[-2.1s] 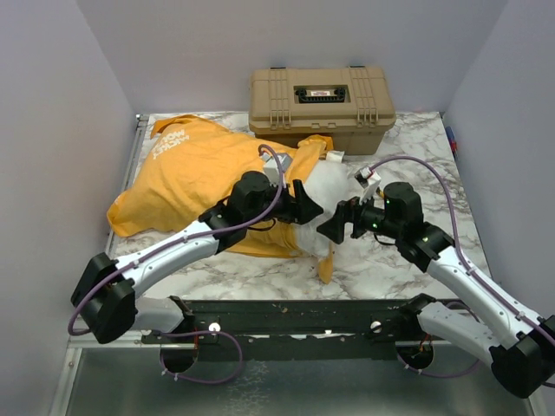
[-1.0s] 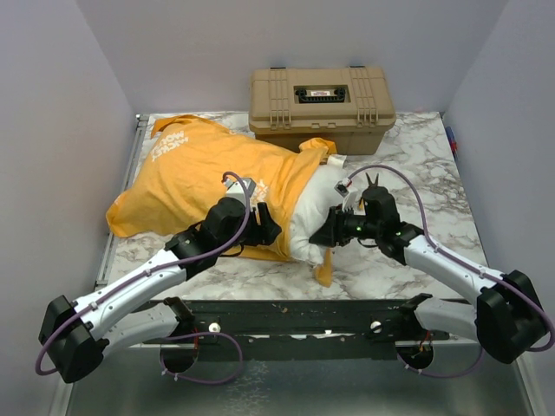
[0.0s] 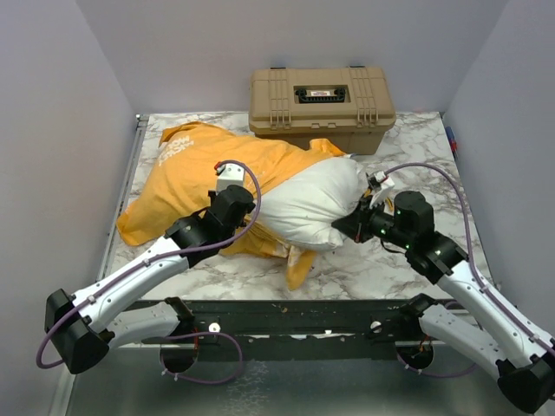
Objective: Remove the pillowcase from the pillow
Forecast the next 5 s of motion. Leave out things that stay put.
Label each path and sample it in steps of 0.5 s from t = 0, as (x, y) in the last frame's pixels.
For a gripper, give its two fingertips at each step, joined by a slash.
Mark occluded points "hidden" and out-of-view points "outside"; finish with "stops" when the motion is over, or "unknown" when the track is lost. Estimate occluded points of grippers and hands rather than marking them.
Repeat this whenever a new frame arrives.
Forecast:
white pillow: (253, 193) (252, 200) (245, 209) (243, 213) (242, 214) (243, 213) (241, 215) (235, 218) (232, 219) (230, 220) (236, 225)
orange pillowcase: (217, 190) (214, 192) (208, 193) (207, 193) (208, 192) (209, 192) (208, 193) (203, 195) (200, 194) (199, 193) (196, 206)
robot's left gripper: (232, 204)/(232, 204) (210, 194)/(210, 194) (196, 196)/(207, 196) (201, 184)/(224, 186) (205, 193)/(228, 195) (208, 194)/(231, 197) (212, 195)/(234, 199) (244, 177)/(264, 183) (292, 170)/(310, 181) (296, 193)/(297, 194) (260, 172)/(260, 172)
robot's right gripper: (335, 221)/(335, 221) (352, 220)/(352, 220) (329, 255)/(334, 251) (332, 224)/(350, 214) (322, 213)/(346, 207) (323, 203)/(347, 197) (317, 205)/(339, 202) (314, 212)/(314, 212) (311, 216)/(311, 216) (311, 220)/(311, 220) (324, 214)/(324, 214)

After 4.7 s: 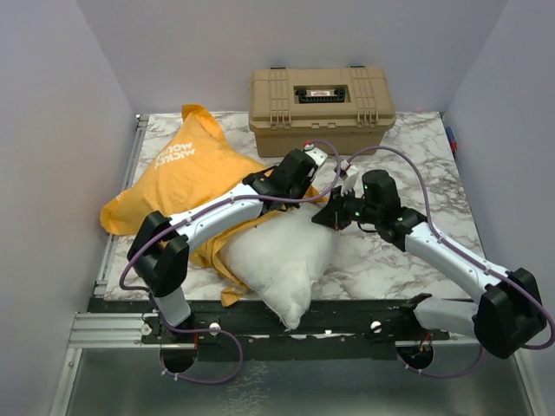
white pillow: (230, 220) (239, 228) (249, 232) (258, 230) (260, 228) (260, 228) (260, 224) (261, 214) (262, 205) (268, 202) (274, 201)
orange pillowcase: (199, 193) (195, 213) (198, 221) (207, 218) (209, 218) (209, 219) (211, 214) (216, 201) (221, 188) (224, 186) (227, 185)
robot's left gripper: (293, 192)/(293, 192) (238, 163)/(238, 163) (179, 161)/(179, 161) (243, 165)/(243, 165) (228, 152)/(250, 156) (209, 192)/(234, 192) (216, 221)/(238, 219) (227, 201)/(249, 200) (224, 181)/(247, 179) (230, 216)/(251, 217) (250, 225)/(252, 225)
robot's right gripper: (314, 219)/(314, 219) (331, 211)/(331, 211) (344, 207)/(344, 207) (349, 216)/(349, 216) (341, 207)/(364, 200) (303, 236)/(323, 215) (280, 284)/(295, 255) (280, 267)/(292, 247) (281, 239)/(281, 239) (281, 227)/(281, 227) (289, 227)/(289, 227)

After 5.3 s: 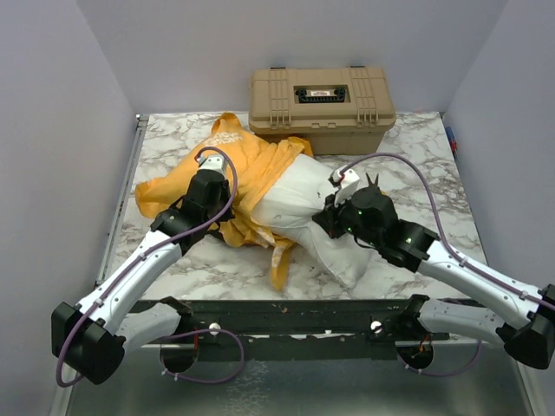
white pillow: (277, 199) (281, 213) (277, 224) (273, 234) (271, 241) (270, 241) (269, 243) (269, 246) (270, 249) (281, 258) (288, 253)
orange pillowcase: (229, 185) (228, 192) (221, 193) (212, 189) (211, 191) (208, 192) (206, 195) (204, 199) (203, 203) (205, 229) (201, 234)
robot's left gripper: (229, 203)/(229, 203) (190, 190)/(190, 190) (169, 191)/(183, 188) (158, 163)/(180, 158) (193, 161)/(214, 160) (208, 173)/(228, 174) (232, 159)/(251, 162) (259, 162)/(277, 169) (268, 177)/(268, 177) (228, 164)/(228, 164) (188, 163)/(188, 163)
robot's right gripper: (316, 215)/(316, 215) (338, 222)/(338, 222) (321, 247)/(325, 242) (304, 246)/(317, 229) (303, 212)/(324, 199) (281, 210)/(296, 203) (286, 209)/(286, 209) (286, 211)/(286, 211) (286, 212)/(286, 212) (305, 220)/(305, 220) (328, 213)/(328, 213)

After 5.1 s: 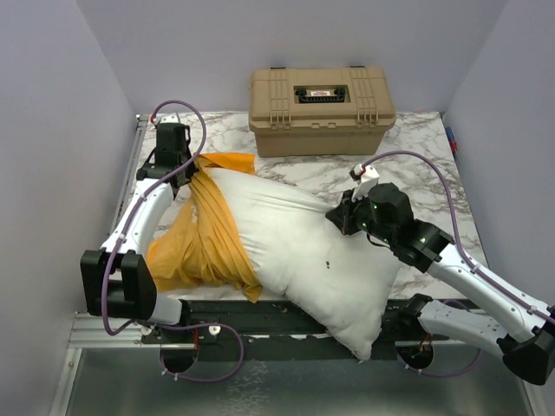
white pillow: (289, 251) (301, 242) (304, 241) (304, 241) (304, 241) (306, 238) (311, 233) (318, 230) (326, 228) stops
orange pillowcase: (200, 234) (210, 225) (212, 223) (212, 222) (214, 221) (218, 217) (225, 212) (228, 206) (223, 202) (210, 205) (197, 208)
robot's left gripper: (183, 165)/(183, 165) (180, 170)/(182, 170) (183, 160)/(200, 157) (193, 195)/(211, 191) (204, 216)/(220, 211) (208, 220)/(224, 215) (215, 220)/(231, 215) (225, 214)/(225, 214) (185, 185)/(185, 185) (151, 178)/(151, 178) (155, 170)/(156, 170)
robot's right gripper: (331, 212)/(331, 212) (345, 211)/(345, 211) (333, 205)/(352, 199) (296, 224)/(315, 203) (271, 257)/(286, 229) (280, 232)/(280, 232) (280, 223)/(280, 223) (300, 215)/(300, 215) (327, 212)/(327, 212) (332, 212)/(332, 212) (335, 204)/(335, 204)

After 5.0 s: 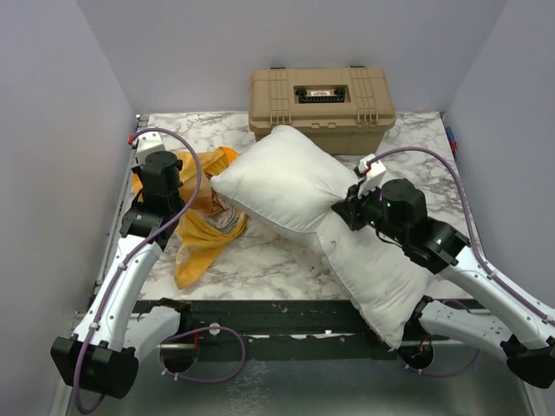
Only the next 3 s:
white pillow: (328, 224) (323, 230) (318, 234) stops
robot's left gripper: (155, 170)/(157, 169) (152, 186)/(181, 179) (147, 188)/(176, 178) (149, 188)/(180, 180) (99, 202)/(132, 189) (97, 217)/(128, 202) unknown
robot's right gripper: (335, 204)/(335, 204) (327, 203)/(327, 203) (303, 212)/(307, 209) (332, 192)/(363, 184) (428, 198)/(460, 207) (436, 211)/(466, 222) unknown

